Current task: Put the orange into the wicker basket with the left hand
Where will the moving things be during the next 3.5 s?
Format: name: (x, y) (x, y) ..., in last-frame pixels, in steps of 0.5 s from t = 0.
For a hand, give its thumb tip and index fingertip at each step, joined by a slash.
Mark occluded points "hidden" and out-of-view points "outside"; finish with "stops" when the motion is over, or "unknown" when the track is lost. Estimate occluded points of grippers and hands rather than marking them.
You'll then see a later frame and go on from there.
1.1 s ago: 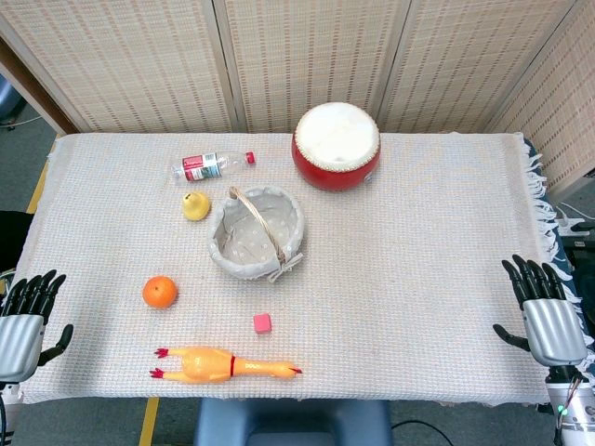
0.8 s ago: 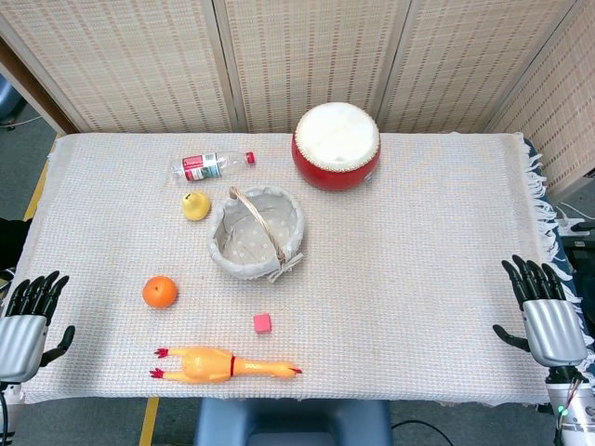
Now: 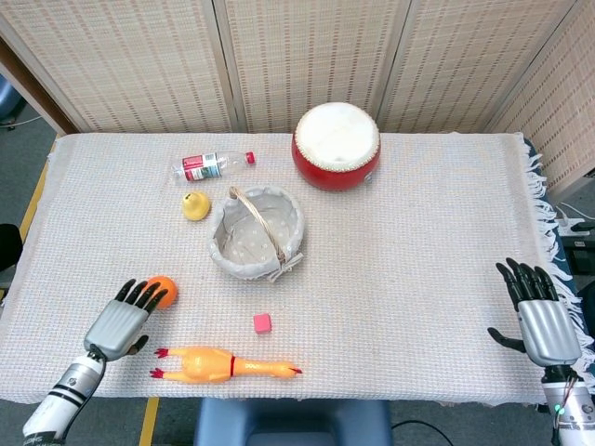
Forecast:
orange: (160, 292) hidden (158, 294) (166, 272) (221, 252) (249, 240) (271, 227) (271, 222)
left hand: (146, 336)/(166, 291) (165, 319)/(189, 276) (163, 307)/(173, 282) (171, 283)/(178, 256) (225, 266)/(233, 238) (253, 253)/(258, 224) (243, 247)/(250, 209) (170, 283)/(177, 235)

